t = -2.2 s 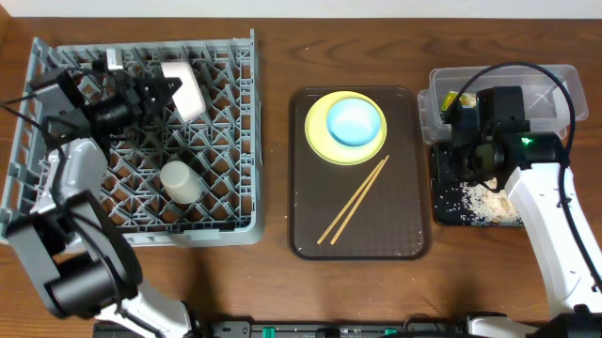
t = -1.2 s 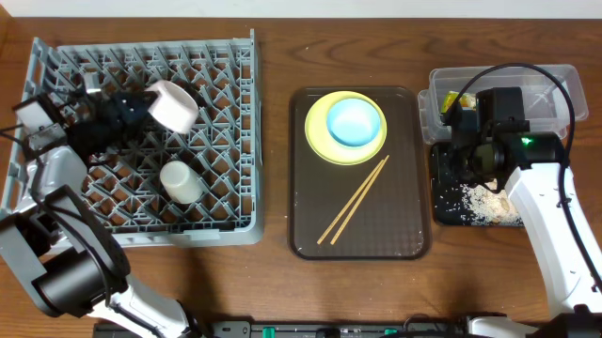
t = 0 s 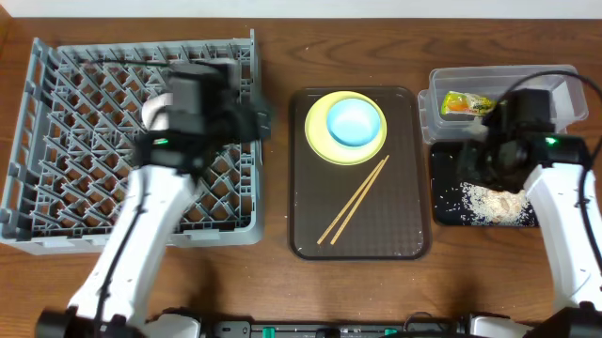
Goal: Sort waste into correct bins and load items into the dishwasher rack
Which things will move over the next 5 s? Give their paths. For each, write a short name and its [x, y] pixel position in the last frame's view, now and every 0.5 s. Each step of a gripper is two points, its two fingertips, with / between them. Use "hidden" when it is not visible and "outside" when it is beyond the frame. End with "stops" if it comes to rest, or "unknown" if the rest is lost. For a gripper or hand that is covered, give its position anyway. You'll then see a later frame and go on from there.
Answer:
light blue bowl: [354, 122] hidden hidden hidden hidden [328, 114] [269, 60] [185, 29] [176, 46] [186, 50] [184, 59]
robot's left gripper: [233, 113]/[274, 110] [317, 97]/[358, 116] [344, 115]/[378, 139] [348, 123]/[377, 144] [358, 138]/[367, 145] [359, 139]/[360, 140] [282, 65]/[283, 66] [190, 23]/[191, 23] [176, 33]/[176, 32] [185, 34]/[185, 34] [175, 43]/[175, 43]
robot's right gripper: [457, 168]/[475, 174] [477, 175]/[501, 186] stops

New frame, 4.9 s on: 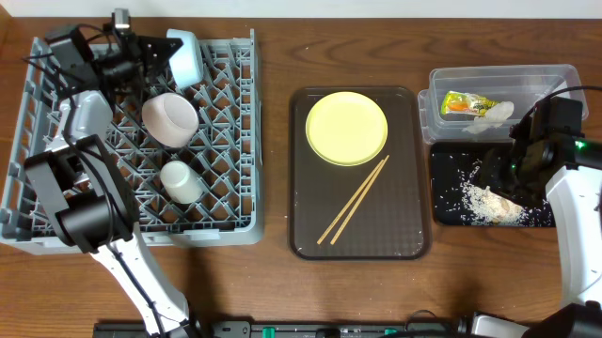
light blue bowl: [185, 58] [181, 64] [177, 69] [173, 73] stops
wooden chopstick: [351, 202] [351, 202] [351, 202] [351, 202] [351, 202] [351, 202] [351, 202] [350, 202] [346, 203] [343, 204] [320, 177]
robot's left gripper: [180, 43]/[180, 42] [151, 59]/[148, 41] [123, 62]/[119, 37] [132, 71]/[148, 41] [231, 112]/[274, 106] [292, 183]/[329, 199] [304, 195]/[336, 218] [318, 200]/[341, 219] [331, 212]/[337, 218] [330, 219]/[331, 220] [315, 179]/[316, 180]

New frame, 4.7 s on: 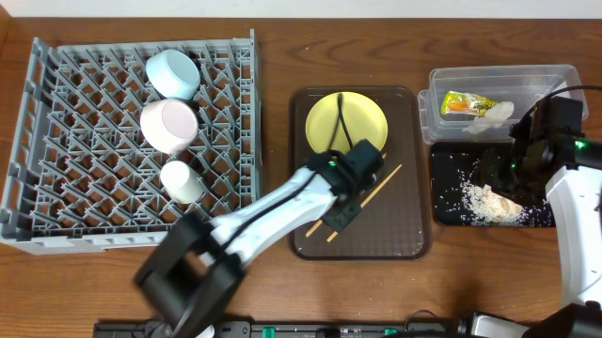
wooden chopstick: [346, 195] [297, 161] [248, 127] [241, 134] [240, 147] [240, 157] stops
wooden chopstick: [364, 203] [364, 203] [364, 203] [364, 203] [364, 203] [364, 203] [363, 206] [345, 189] [281, 122] [244, 116] [242, 115]
robot's left gripper: [330, 210]/[331, 211] [269, 149]/[270, 150] [237, 144]/[239, 144] [231, 143]/[254, 145] [320, 162]/[341, 172] [350, 200]/[367, 214] [360, 211]/[364, 215] [356, 205]/[356, 206] [281, 130]/[283, 131] [235, 123]/[237, 123] [230, 126]/[245, 128]

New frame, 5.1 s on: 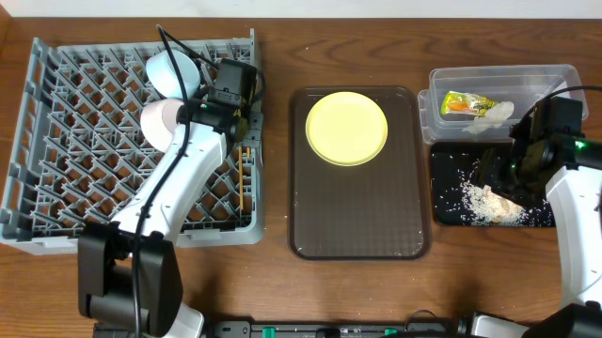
yellow plate: [346, 128] [346, 128] [346, 128] [346, 128] [333, 134] [309, 105] [283, 96] [256, 94] [245, 106] [245, 114] [245, 114]
robot's left gripper: [231, 126]/[248, 128] [297, 96]/[324, 106] [354, 136]/[376, 156] [355, 153]/[370, 168] [355, 165]/[356, 166] [348, 135]/[349, 136] [266, 89]/[267, 89] [246, 82]/[246, 82] [238, 95]/[240, 94] [189, 108]/[210, 92] [178, 157]/[215, 145]
robot's right gripper: [474, 178]/[501, 190] [474, 178]/[501, 190] [474, 178]/[501, 190] [474, 179]/[501, 192] [474, 180]/[501, 192] [474, 180]/[501, 192] [474, 180]/[501, 192] [474, 179]/[501, 191] [474, 180]/[501, 192] [473, 167]/[504, 181] [444, 150]/[477, 156]

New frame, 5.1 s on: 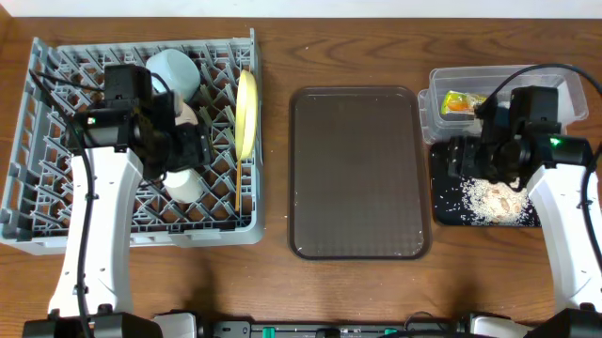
robot's left gripper: [173, 167]/[211, 155] [146, 194]/[193, 181] [138, 209]/[190, 197] [138, 209]/[190, 197] [138, 210]/[190, 197] [138, 210]/[190, 197] [138, 210]/[190, 197] [139, 210]/[191, 197] [148, 212]/[199, 201] [158, 193]/[204, 186] [160, 195]/[206, 189]
robot's right gripper: [443, 162]/[476, 167] [456, 159]/[507, 166] [462, 187]/[517, 194] [459, 201]/[512, 209] [455, 193]/[511, 193] [443, 189]/[495, 188] stops

